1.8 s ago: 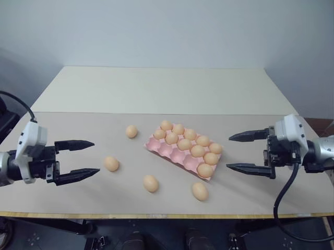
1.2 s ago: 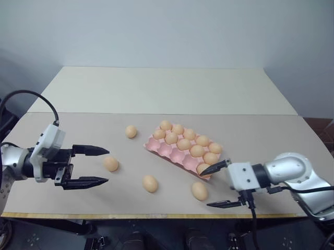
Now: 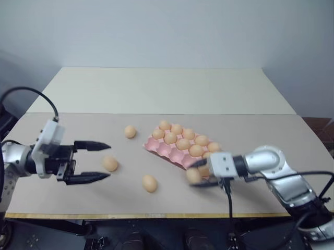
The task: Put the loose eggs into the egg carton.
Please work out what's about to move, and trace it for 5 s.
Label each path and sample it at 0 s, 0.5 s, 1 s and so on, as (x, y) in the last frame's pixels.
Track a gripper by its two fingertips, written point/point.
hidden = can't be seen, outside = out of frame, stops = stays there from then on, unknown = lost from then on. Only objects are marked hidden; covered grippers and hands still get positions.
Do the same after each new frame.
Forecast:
brown egg: (194, 176) (191, 159) stops
brown egg: (110, 164) (111, 164) (112, 164) (112, 164) (112, 164) (112, 164) (115, 155) (128, 141) (167, 145) (178, 153) (177, 155)
left gripper: (111, 147)/(111, 174) (109, 137)/(110, 164) (109, 136)/(111, 162) (106, 138)/(109, 162) (106, 142)/(110, 166) (109, 148)/(113, 170) (118, 145)/(121, 162) (136, 135)/(139, 149) (174, 138)/(176, 152) (184, 137)/(187, 156) (147, 127)/(152, 149)
right gripper: (188, 167)/(189, 185) (193, 147)/(192, 167) (202, 145)/(200, 169) (216, 144)/(214, 170) (224, 143)/(222, 170) (229, 142)/(228, 170) (228, 141)/(226, 169) (228, 139)/(225, 167) stops

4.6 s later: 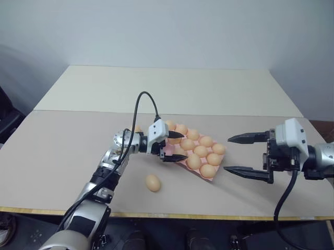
brown egg: (135, 131) hidden (134, 131) (134, 131) (135, 131) (135, 130) (127, 122) (141, 126) (154, 139) (165, 149) (166, 149)
left gripper: (184, 136)/(188, 157) (132, 130)/(137, 152) (86, 139)/(92, 163) (96, 133)/(105, 154) (126, 117)/(139, 128) (133, 124)/(146, 131) (127, 116)/(139, 123) (136, 112)/(145, 125) (140, 116)/(146, 133) (123, 121)/(126, 143) (133, 136)/(132, 160)

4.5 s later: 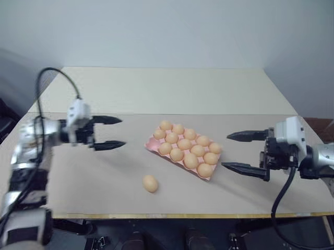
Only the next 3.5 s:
brown egg: (150, 183) (151, 183) (152, 183) (153, 180) (153, 168) (153, 155) (157, 141) (155, 143)
left gripper: (123, 121)/(126, 143) (133, 136)/(132, 160) (143, 151)/(138, 177) (155, 160)/(148, 186) (157, 155)/(153, 174) (160, 149)/(158, 163) (159, 130)/(163, 143) (152, 122)/(158, 141)
right gripper: (226, 137)/(221, 164) (228, 141)/(225, 169) (229, 145)/(228, 174) (230, 147)/(231, 176) (230, 146)/(230, 176) (231, 145)/(229, 176) stops

